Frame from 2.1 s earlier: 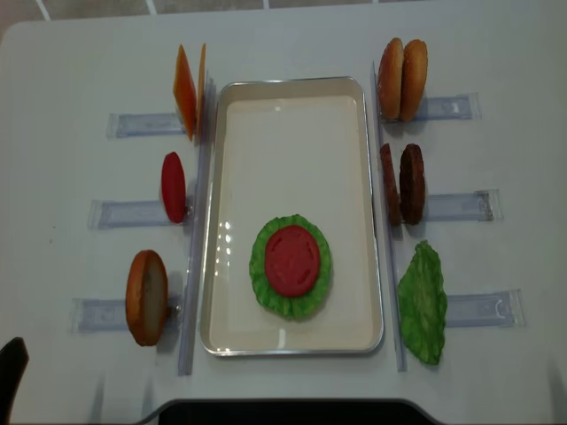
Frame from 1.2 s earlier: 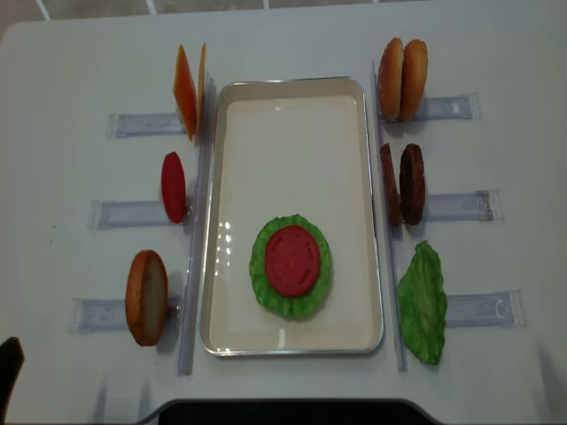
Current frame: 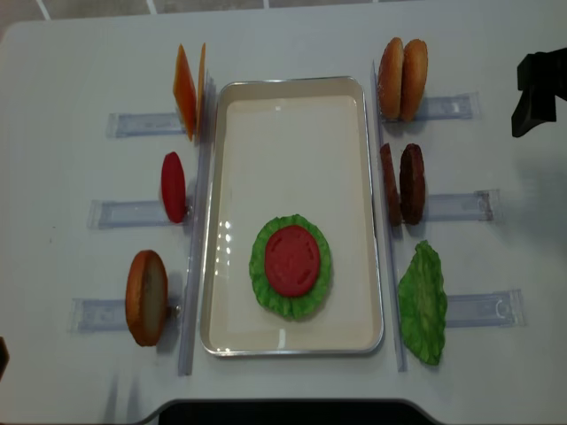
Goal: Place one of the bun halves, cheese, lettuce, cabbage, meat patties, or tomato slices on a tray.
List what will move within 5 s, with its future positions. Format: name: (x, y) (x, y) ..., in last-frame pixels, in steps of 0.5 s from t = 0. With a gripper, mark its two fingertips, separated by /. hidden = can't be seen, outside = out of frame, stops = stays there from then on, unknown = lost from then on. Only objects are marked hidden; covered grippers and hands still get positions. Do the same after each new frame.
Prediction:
brown meat patty: (391, 184) (391, 184) (391, 184) (391, 184) (391, 184) (391, 184) (391, 184) (391, 184) (392, 184) (392, 180) (384, 167)
right gripper: (515, 136)/(565, 154) (426, 148)/(490, 158) (359, 177)/(424, 178) (350, 182)/(414, 177) (350, 187)/(409, 181) (359, 180)/(415, 174) (358, 195)/(412, 186) (367, 189)/(412, 182) (379, 185)/(404, 182) (385, 177)/(396, 175) (379, 158)/(390, 158)

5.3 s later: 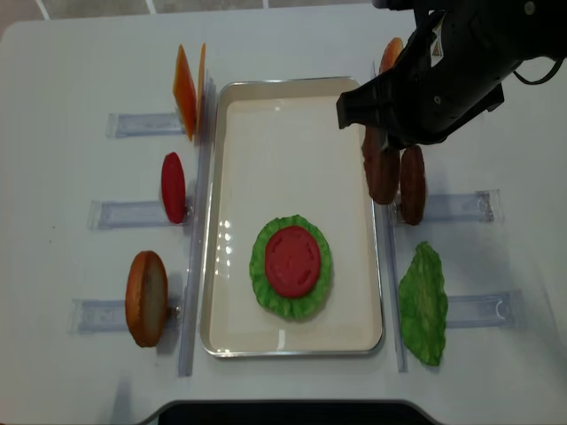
brown meat patty: (380, 159) (304, 201) (260, 236) (272, 246) (282, 244) (285, 251) (289, 259) (291, 262) stops
right gripper: (376, 148)/(386, 149) (306, 189)/(313, 194) (267, 223)/(271, 230) (277, 232)/(281, 239) (287, 231)/(290, 237) (289, 237)/(293, 244) (285, 243)/(297, 252) (324, 214)/(337, 224) (415, 179)/(424, 193) (542, 166)/(542, 210) (561, 212)/(560, 248)

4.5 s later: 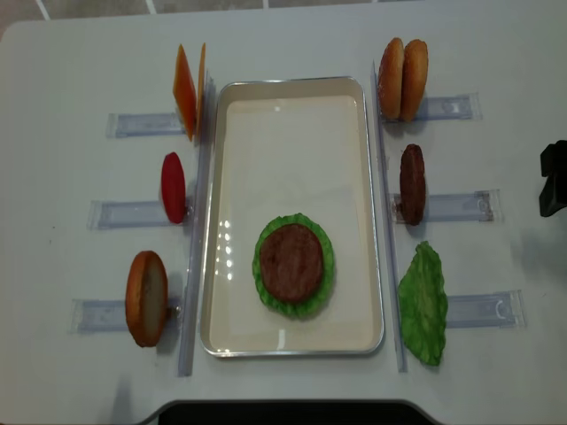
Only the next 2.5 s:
right gripper: (541, 164)/(541, 208) (561, 212)/(560, 248) outside outside outside outside

